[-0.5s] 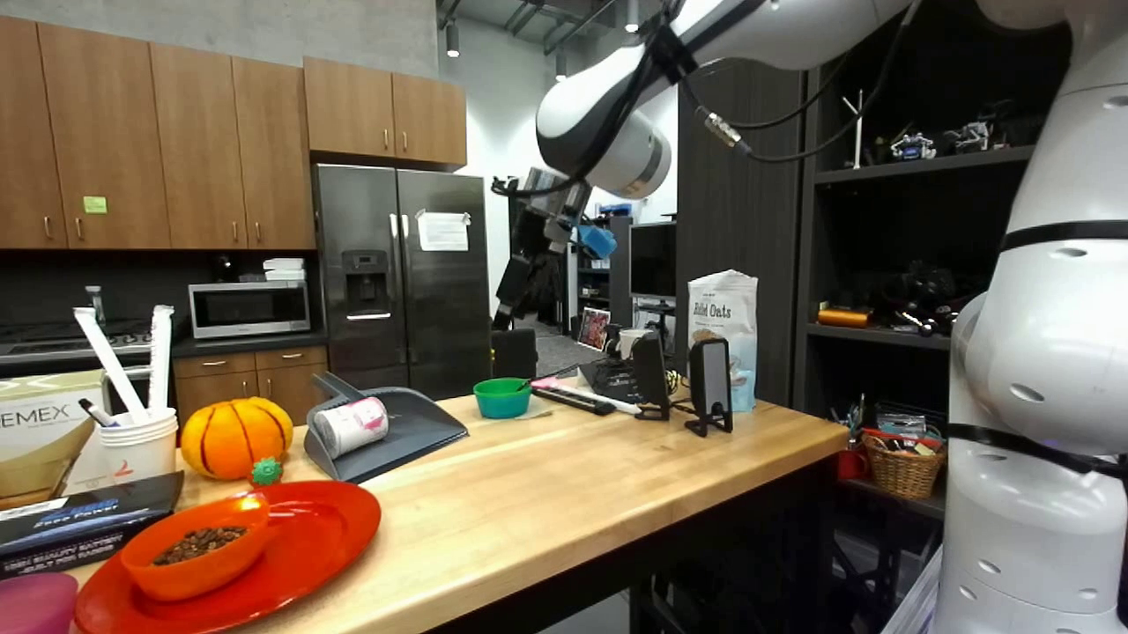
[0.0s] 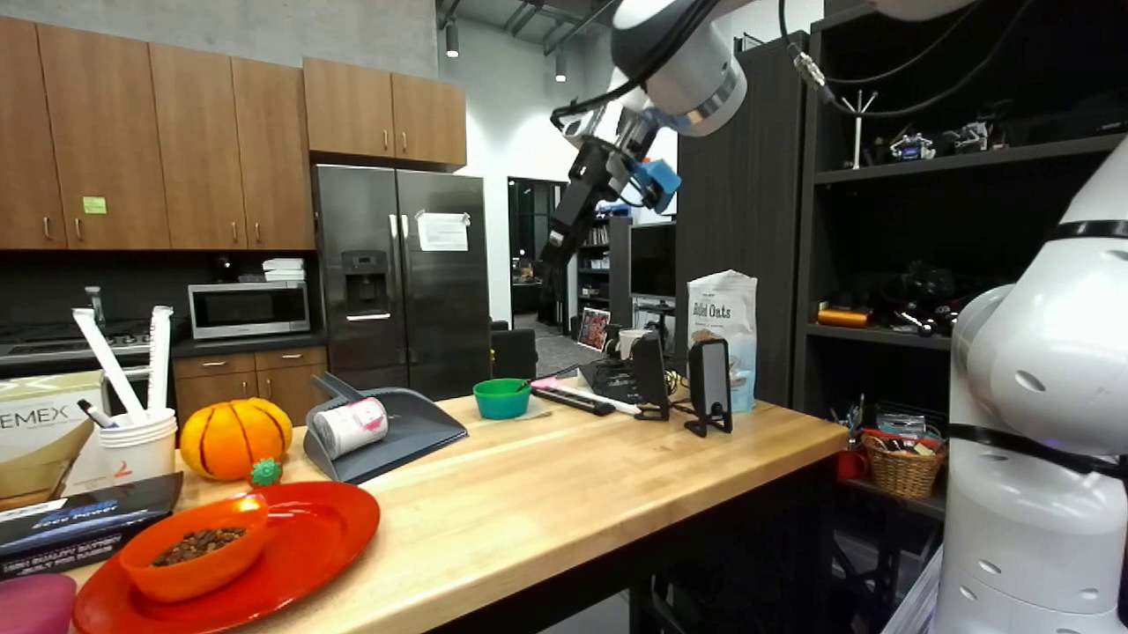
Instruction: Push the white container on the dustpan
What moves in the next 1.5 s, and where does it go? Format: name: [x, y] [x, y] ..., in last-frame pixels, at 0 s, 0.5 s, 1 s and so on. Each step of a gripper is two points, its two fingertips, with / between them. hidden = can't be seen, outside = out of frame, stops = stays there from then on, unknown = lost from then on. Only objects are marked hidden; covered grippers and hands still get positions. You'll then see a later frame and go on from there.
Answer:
gripper: [555, 272]/[545, 267] [581, 273]/[576, 250] stops

